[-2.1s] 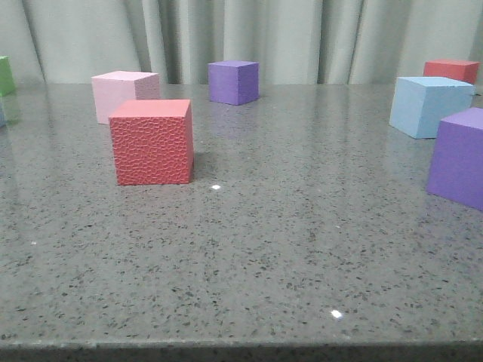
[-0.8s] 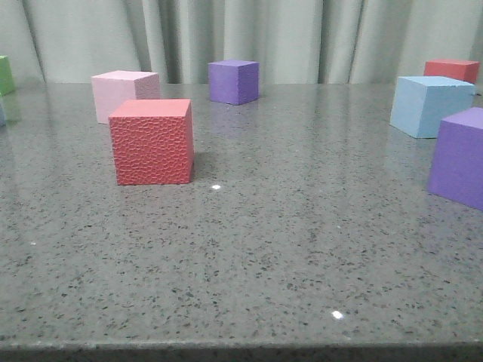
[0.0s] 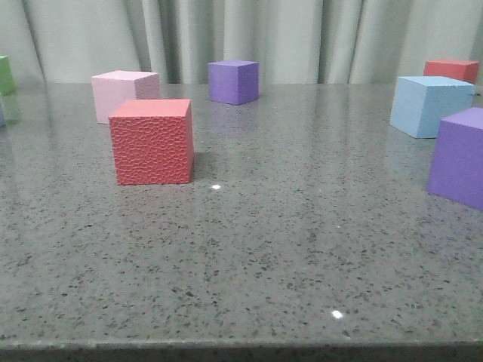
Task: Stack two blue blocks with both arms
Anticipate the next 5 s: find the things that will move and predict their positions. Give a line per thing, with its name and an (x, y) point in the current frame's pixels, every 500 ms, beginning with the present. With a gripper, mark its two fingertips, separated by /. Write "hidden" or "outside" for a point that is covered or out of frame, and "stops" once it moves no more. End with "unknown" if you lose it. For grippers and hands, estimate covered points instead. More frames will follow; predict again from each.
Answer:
light blue block: (431, 106) (431, 106) (431, 106) (431, 106) (431, 106) (431, 106) (431, 106) (431, 106) (429, 102) (418, 82) (341, 80)
robot's right gripper: outside outside outside outside outside (425, 19)/(480, 26) (398, 73)/(448, 78) (396, 89)/(445, 93) (401, 90)/(442, 93) (396, 78)/(438, 83) (303, 28)/(344, 36)

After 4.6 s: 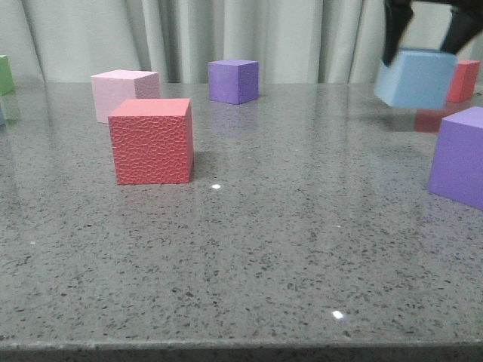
light blue block: (416, 78) (322, 80) (256, 90) (245, 97) (244, 100) (242, 101) (235, 103) (230, 106) stops
robot's right gripper: (384, 61)/(425, 66) (287, 33)/(329, 41) (227, 68)/(266, 77) (222, 78)/(261, 87) (222, 78)/(260, 88) (221, 78)/(260, 88) (214, 78)/(254, 90) (209, 75)/(255, 90) outside outside outside

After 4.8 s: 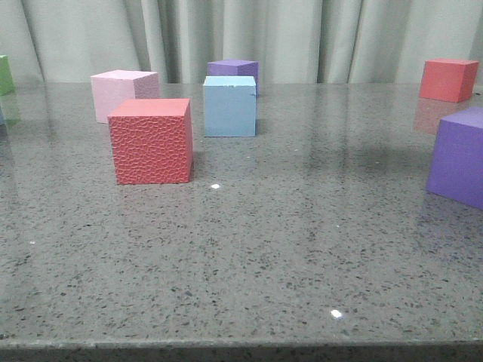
light blue block: (1, 113) (1, 113) (1, 113) (1, 111) (1, 47) (57, 0) (182, 18) (219, 34) (223, 39) (222, 39) (220, 54)
robot's left gripper: outside outside outside outside outside outside outside (192, 0)/outside (195, 11)/outside stops

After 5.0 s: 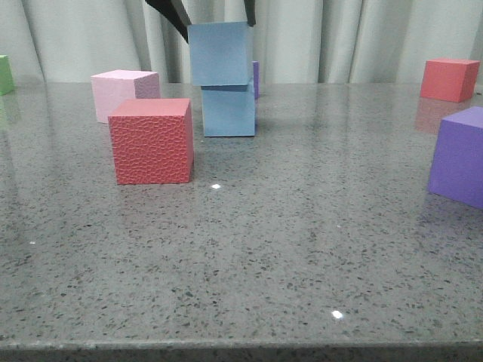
robot's left gripper: (192, 13)/outside outside outside outside outside outside outside outside outside outside outside

